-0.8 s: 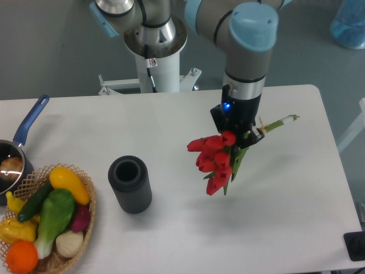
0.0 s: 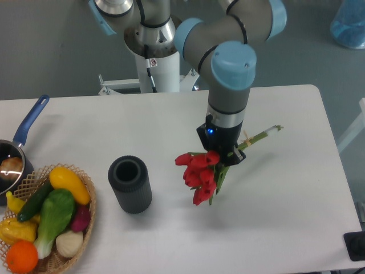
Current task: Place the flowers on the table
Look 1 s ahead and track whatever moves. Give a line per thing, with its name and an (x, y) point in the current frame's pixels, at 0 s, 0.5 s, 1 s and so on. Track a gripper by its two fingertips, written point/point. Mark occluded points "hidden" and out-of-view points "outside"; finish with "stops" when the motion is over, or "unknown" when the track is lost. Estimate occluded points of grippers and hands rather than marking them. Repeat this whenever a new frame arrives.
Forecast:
red tulip bouquet: (215, 164) (205, 181) (197, 195)
black robot gripper: (218, 159)/(225, 166) (205, 163)/(222, 179) (194, 166)/(220, 189)

